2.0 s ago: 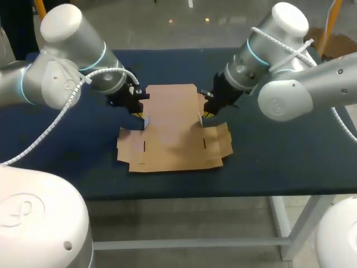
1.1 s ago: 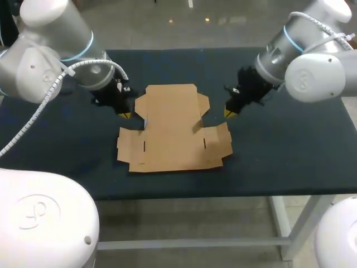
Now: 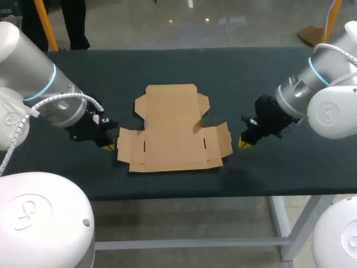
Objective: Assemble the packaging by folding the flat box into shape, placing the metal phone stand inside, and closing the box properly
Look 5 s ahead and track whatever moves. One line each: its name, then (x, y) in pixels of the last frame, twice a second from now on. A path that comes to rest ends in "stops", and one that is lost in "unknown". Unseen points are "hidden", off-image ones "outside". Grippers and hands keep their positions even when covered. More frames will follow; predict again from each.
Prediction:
robot's left gripper: (109, 145) (109, 159) (107, 163) (107, 164) (109, 166) (112, 167) (114, 168) (120, 171) (124, 170) (127, 169) (128, 167)
robot's right gripper: (244, 145) (245, 156) (243, 161) (242, 161) (233, 164) (229, 164) (228, 162) (228, 162) (228, 162) (227, 161) (225, 160)

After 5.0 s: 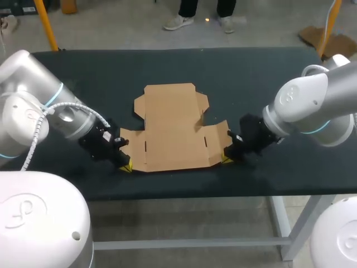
robot's left gripper: (128, 167) (128, 167) (128, 166) (131, 166) (135, 163) (139, 164) (141, 165) (144, 166) (146, 167) stops
robot's right gripper: (225, 160) (223, 158) (219, 158) (215, 158) (213, 158) (212, 157) (210, 157) (210, 158) (214, 160) stops

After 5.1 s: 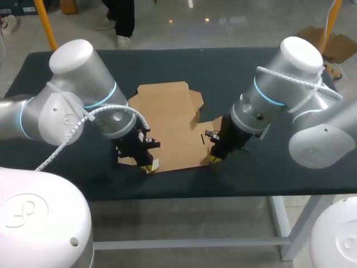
robot's left gripper: (148, 166) (148, 166) (149, 165) (151, 165) (152, 166) (152, 169) (150, 162) (134, 146) (119, 137) (110, 129) (111, 120)
robot's right gripper: (216, 159) (213, 158) (210, 159) (207, 160) (205, 162) (204, 162) (203, 157) (213, 146) (226, 133) (232, 125) (230, 118)

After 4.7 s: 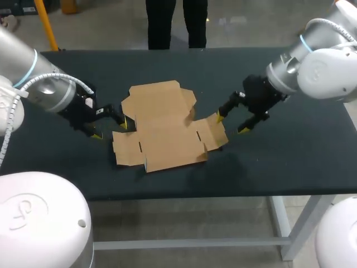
robot's left gripper: (110, 129) (110, 115) (106, 105) (106, 103) (105, 103) (103, 103) (100, 104) (97, 106) (99, 108) (102, 107) (105, 103)
robot's right gripper: (232, 125) (229, 109) (220, 98) (211, 97) (203, 99) (200, 97) (196, 96) (190, 96) (190, 92) (194, 90) (195, 85)

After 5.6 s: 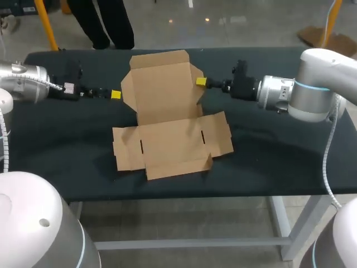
brown cardboard box: (170, 118) (166, 115) (164, 113) (163, 112) (163, 111) (162, 110) (161, 107) (162, 102) (166, 93) (166, 93) (168, 89)
robot's left gripper: (110, 94) (123, 91) (130, 88) (133, 86) (140, 84) (142, 83) (142, 83) (142, 77) (147, 68) (147, 68) (147, 64)
robot's right gripper: (201, 82) (199, 80) (198, 79) (198, 78) (198, 78) (198, 78) (202, 75) (217, 76) (230, 86) (232, 87) (224, 100)

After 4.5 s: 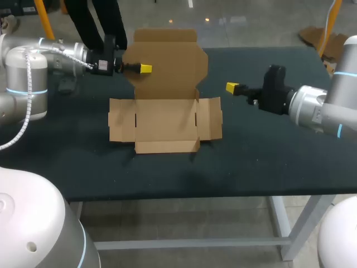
brown cardboard box: (166, 93) (168, 89) (173, 84) (175, 82) (176, 80) (175, 74) (179, 76) (179, 78) (178, 80) (178, 81) (177, 83)
robot's left gripper: (147, 68) (147, 64) (153, 59) (154, 58) (155, 56) (154, 51) (158, 54) (158, 57) (157, 58) (156, 60) (157, 62)
robot's right gripper: (232, 87) (224, 100) (215, 122) (210, 127) (199, 137) (198, 141) (198, 147) (194, 149) (187, 147) (183, 143) (183, 139)

